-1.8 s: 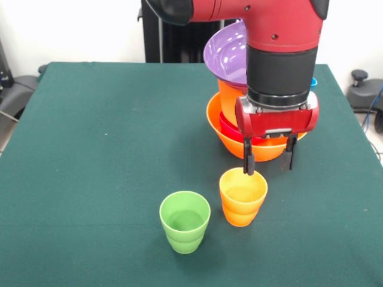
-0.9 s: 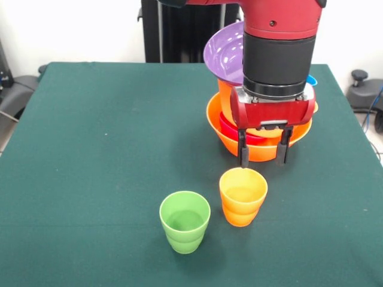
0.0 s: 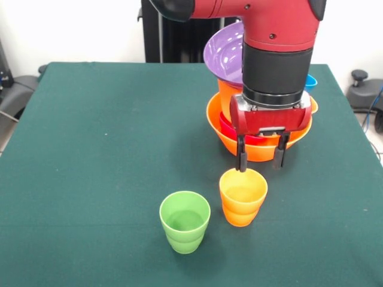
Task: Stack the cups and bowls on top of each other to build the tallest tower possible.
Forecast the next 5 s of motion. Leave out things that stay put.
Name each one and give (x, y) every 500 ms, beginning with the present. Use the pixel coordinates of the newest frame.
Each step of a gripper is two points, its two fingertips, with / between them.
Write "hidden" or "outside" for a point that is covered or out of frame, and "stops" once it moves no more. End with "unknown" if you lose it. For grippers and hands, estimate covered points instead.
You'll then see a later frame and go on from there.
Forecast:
yellow-orange cup: (243, 196) (243, 196) (243, 196) (243, 196) (243, 196) (240, 195) (237, 194) (235, 193) (234, 182) (227, 134) (223, 63)
robot gripper: (242, 171)/(278, 168) (238, 178)/(272, 174) (238, 187)/(272, 182) (239, 193)/(271, 188) (239, 197)/(271, 192) (245, 197)/(266, 195) (250, 197)/(261, 198) (250, 196)/(261, 197) (249, 185)/(261, 186) (245, 137)/(259, 139) (244, 67)/(259, 69)

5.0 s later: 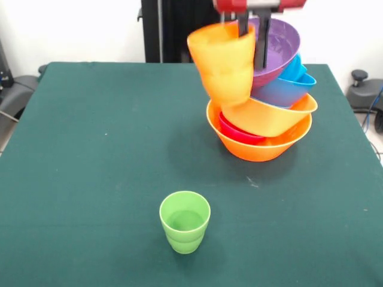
yellow-orange cup: (223, 63) (231, 28) (238, 22) (241, 24) (241, 23) (241, 23) (242, 26) (247, 38) (251, 46) (253, 48) (248, 51)
robot gripper: (244, 67)/(259, 69) (251, 28)/(267, 29) (257, 22)/(271, 23) (257, 25)/(270, 26) (256, 25)/(268, 27) (254, 25)/(266, 27) (255, 28)/(267, 30) (259, 40)/(270, 41) (263, 47)/(274, 49) (264, 49)/(275, 50) (257, 51)/(279, 47)

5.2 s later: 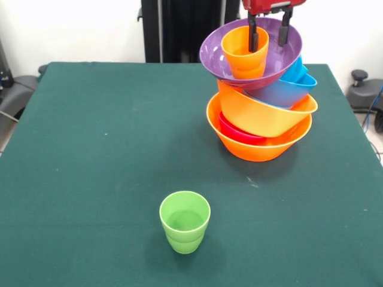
robot gripper: (253, 52)/(282, 45) (253, 51)/(281, 45) (251, 39)/(282, 33) outside (260, 43)/(298, 37) (270, 123)/(307, 112) (269, 166)/(302, 153) (242, 173)/(277, 162) (199, 186)/(233, 176) (179, 206)/(214, 191) (182, 215)/(215, 200)

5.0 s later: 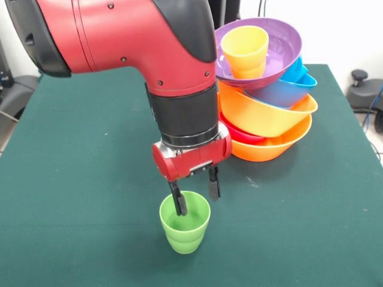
green cup: (185, 221) (185, 221) (185, 221) (187, 220) (194, 214) (182, 217) (179, 194) (187, 139) (191, 91) (191, 34) (205, 7)
robot gripper: (182, 215)/(215, 200) (182, 216)/(214, 200) (184, 217)/(215, 202) (192, 221)/(222, 206) (201, 219)/(226, 208) (195, 216)/(209, 213) (191, 191)/(201, 188) (198, 136)/(208, 132) (202, 112)/(211, 108) outside outside

